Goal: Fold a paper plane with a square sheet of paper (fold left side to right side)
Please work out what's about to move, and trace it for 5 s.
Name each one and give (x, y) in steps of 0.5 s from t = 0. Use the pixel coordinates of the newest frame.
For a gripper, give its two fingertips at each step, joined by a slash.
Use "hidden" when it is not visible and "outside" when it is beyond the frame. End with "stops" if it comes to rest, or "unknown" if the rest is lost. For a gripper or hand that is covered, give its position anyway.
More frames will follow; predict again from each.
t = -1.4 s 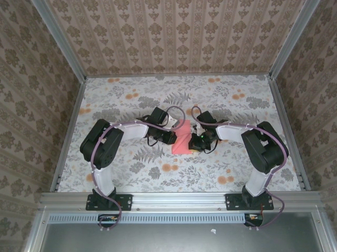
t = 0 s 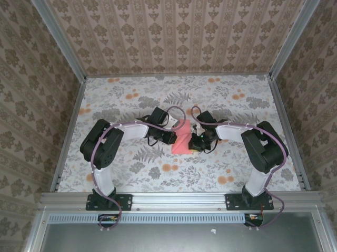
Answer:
robot's left gripper: (175, 140)/(175, 141) (175, 140)/(175, 140) (175, 140)/(175, 141) (175, 140)/(176, 141) (176, 140)/(176, 140) (176, 139)/(178, 140) (172, 137)/(175, 138) (177, 149)/(180, 149) (176, 149)/(178, 150) stops
robot's right gripper: (190, 150)/(190, 150) (190, 150)/(190, 150) (187, 143)/(188, 144) (181, 136)/(181, 136) (182, 138)/(182, 138) stops

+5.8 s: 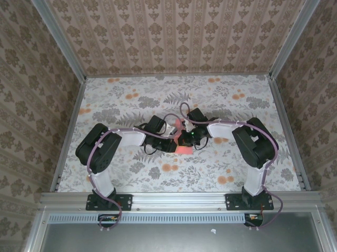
robot's left gripper: (175, 150)/(176, 150) (175, 150)/(176, 150) (175, 150)/(176, 150) (175, 150)/(176, 150) (175, 150)/(176, 150) (176, 149)/(177, 150) (179, 147)/(180, 148) (179, 148)/(179, 148) (174, 152)/(175, 152) (168, 153)/(169, 153) (170, 137)/(174, 138)
robot's right gripper: (178, 145)/(179, 145) (180, 146)/(180, 146) (183, 145)/(183, 145) (191, 140)/(191, 140) (195, 134)/(195, 134) (184, 142)/(184, 142) (185, 141)/(185, 141) (185, 141)/(185, 141) (185, 142)/(185, 142) (185, 141)/(186, 141) (190, 127)/(200, 129)

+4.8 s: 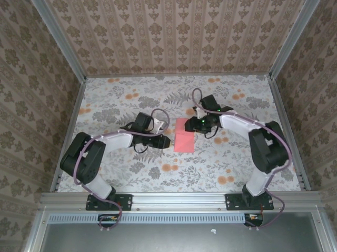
pink sheet of paper: (184, 135) (184, 135) (184, 135) (183, 135) (180, 118) (177, 101) (175, 99) (172, 106) (169, 122) (166, 136) (167, 140)
robot's left gripper: (167, 144)/(170, 145) (174, 135)/(178, 135) (177, 134)/(177, 134) (173, 132)/(173, 132) (163, 130)/(169, 130) (155, 112)/(163, 113) (166, 107)/(168, 108) (164, 113)/(165, 114) (167, 132)/(167, 132) (167, 139)/(167, 139) (172, 142)/(179, 143)
robot's right gripper: (186, 130)/(193, 131) (192, 134)/(203, 136) (191, 134)/(202, 137) (183, 134)/(192, 137) (182, 132)/(182, 132) (181, 106)/(181, 106) (174, 104)/(174, 104) (189, 102)/(194, 102) (219, 114)/(239, 116) (226, 116)/(247, 118) (224, 117)/(245, 119)

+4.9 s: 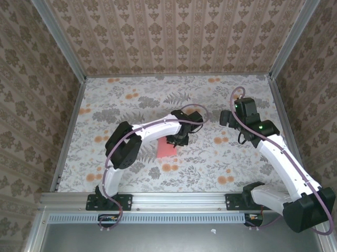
robot's left gripper: (171, 142)/(176, 143) (166, 134)/(178, 133) (149, 139)/(157, 135) (151, 142)/(159, 138) (156, 143)/(163, 140) (158, 145)/(165, 141) (161, 143)/(163, 142) stops
robot's right gripper: (226, 116)/(247, 119) (207, 121)/(221, 122) (170, 128)/(178, 129) (169, 130)/(177, 131) (170, 131)/(177, 131) (170, 131)/(177, 131) (170, 131)/(177, 131) (172, 130)/(184, 127) (169, 167)/(179, 152) (161, 163)/(167, 151) (165, 154)/(165, 154)

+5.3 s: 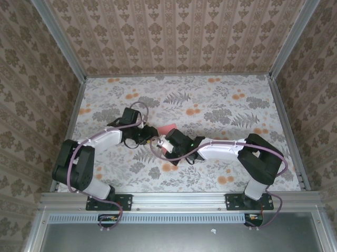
robot's left gripper: (154, 139)/(158, 137) (163, 130)/(165, 129) (168, 136)/(169, 135) (170, 136)/(170, 136) (170, 136)/(171, 136) (170, 136)/(171, 136) (170, 136)/(171, 136) (170, 136)/(171, 136) (170, 136)/(171, 136) (166, 133)/(169, 132) (168, 141)/(168, 141)
robot's right gripper: (167, 155)/(167, 155) (165, 154)/(165, 154) (166, 153)/(166, 153) (172, 149)/(172, 149) (175, 146)/(175, 146) (175, 146)/(175, 146) (177, 147)/(177, 147) stops

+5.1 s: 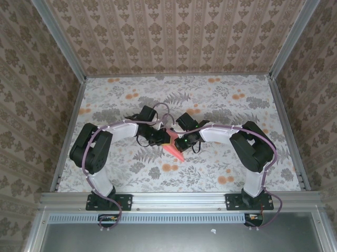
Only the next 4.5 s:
robot's right gripper: (178, 147)/(178, 147) (178, 148)/(178, 148) (177, 148)/(178, 148) (177, 147)/(179, 146) (177, 145)/(179, 145) (174, 153)/(174, 153) (175, 155)/(175, 155) (176, 157)/(176, 157) (181, 161)/(181, 161) (187, 161)/(187, 161)

